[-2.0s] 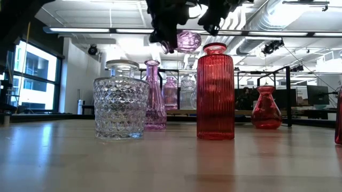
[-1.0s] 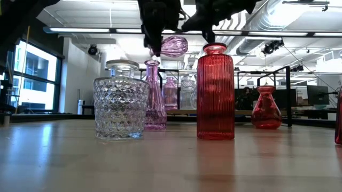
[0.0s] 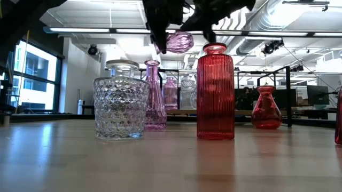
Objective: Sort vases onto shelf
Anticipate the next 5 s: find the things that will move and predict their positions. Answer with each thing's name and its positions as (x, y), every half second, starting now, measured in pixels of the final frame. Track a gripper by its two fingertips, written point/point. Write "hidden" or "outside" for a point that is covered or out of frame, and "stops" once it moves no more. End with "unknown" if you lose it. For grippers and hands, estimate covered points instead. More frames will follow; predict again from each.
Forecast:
pink bulb-shaped glass vase: (175, 42) (175, 45) (181, 52) (174, 55) (145, 40) (119, 31) (100, 43) (102, 45) (88, 66) (68, 77) (58, 84)
robot's left gripper: (164, 53)/(163, 49) (164, 54)/(163, 51) (170, 64)/(169, 61) (169, 59)/(168, 55) (140, 27)/(139, 23) (102, 50)/(102, 45) (86, 58)/(83, 51) (91, 58)/(89, 52) (78, 73)/(77, 69) (46, 78)/(43, 74) (38, 80)/(35, 76)
robot's right gripper: (181, 30)/(181, 30) (201, 15)/(201, 15) (206, 20)/(206, 20) (194, 23)/(194, 23) (181, 3)/(181, 3) outside (141, 9)/(141, 9) (154, 29)/(154, 29) (163, 30)/(163, 30) stops

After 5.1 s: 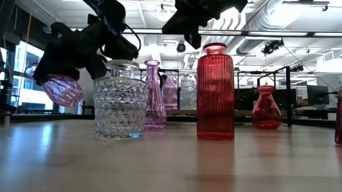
pink bulb-shaped glass vase: (56, 86) (49, 101) (57, 95) (63, 103) (66, 113) (61, 114) stops
robot's left gripper: (37, 83)/(35, 79) (28, 96)/(25, 92) (43, 85)/(40, 79) (55, 88)/(53, 82) (62, 94)/(59, 89) (88, 76)/(88, 71) (100, 32)/(105, 25) (99, 29)/(103, 22) (98, 25)/(102, 18) (82, 15)/(87, 8) (78, 11)/(82, 5)
robot's right gripper: (164, 30)/(164, 30) (169, 23)/(169, 23) (170, 17)/(170, 17) (170, 17)/(170, 17) (170, 17)/(170, 17) (171, 18)/(171, 18) (169, 32)/(170, 42) (163, 30)/(166, 43) (161, 48)/(164, 57) (156, 50)/(159, 60) (150, 55)/(155, 65)

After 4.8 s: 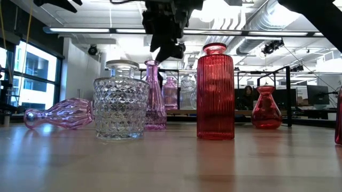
pink conical glass vase: (152, 97) (152, 97) (152, 97) (152, 97) (153, 96) (161, 90) (171, 83) (174, 86) (172, 87) stops
robot's left gripper: (78, 12)/(83, 6) (77, 10)/(81, 4) (76, 9)/(79, 2) stops
robot's right gripper: (153, 52)/(157, 62) (152, 58)/(157, 68) (154, 62)/(158, 67) (154, 67)/(157, 73) (155, 70)/(156, 71) (164, 62)/(164, 62) (173, 59)/(173, 59) (176, 65)/(176, 65) stops

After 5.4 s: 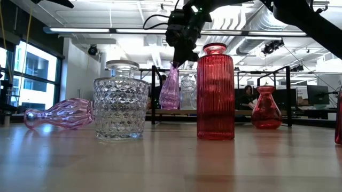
robot's right gripper: (174, 66)/(175, 67) (175, 66)/(177, 69) (173, 66)/(176, 69) (170, 66)/(173, 69) (169, 54)/(171, 57) (174, 58)/(174, 58) (177, 70)/(177, 70) (172, 75)/(172, 75) (170, 75)/(170, 75) stops

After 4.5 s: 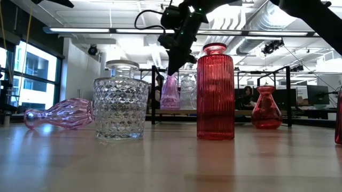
pink bulb-shaped glass vase: (61, 114) (61, 114) (61, 114) (61, 114) (61, 114) (61, 114) (61, 114) (61, 114) (61, 114) (61, 114) (76, 113)
robot's left gripper: (75, 7)/(79, 0) (76, 7)/outside (76, 7)/outside (76, 6)/outside (76, 5)/outside (73, 17)/(75, 9) (66, 60)/(64, 53) (61, 92)/(61, 85) (53, 109)/(49, 100) (43, 131)/(34, 130) (59, 118)/(56, 117)
robot's right gripper: (169, 75)/(169, 75) (167, 74)/(167, 74) (167, 74)/(167, 74) (165, 73)/(165, 73) (150, 39)/(150, 39) (132, 6)/(133, 8) (153, 12)/(155, 15) outside outside stops

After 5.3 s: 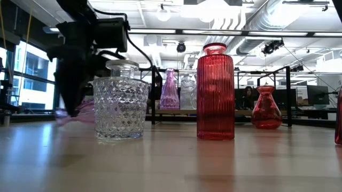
pink bulb-shaped glass vase: (90, 113) (122, 92) (115, 92) (112, 76) (107, 64) (112, 71) (100, 80) (69, 87) (38, 95) (28, 104) (33, 113)
robot's left gripper: (73, 117)/(71, 115) (109, 99)/(109, 96) (94, 98)/(93, 95) (97, 83)/(97, 80) (89, 76)/(90, 71) (97, 77)/(98, 70) (90, 103)/(91, 97) (49, 90)/(47, 85) (15, 84)/(11, 81) (13, 90)/(8, 87) (55, 84)/(52, 80)
robot's right gripper: outside outside (174, 10)/(174, 15) (158, 33)/(159, 36) (142, 27)/(142, 29) (143, 45)/(143, 45) (147, 53)/(147, 53) (145, 45)/(145, 45) (146, 44)/(146, 44) stops

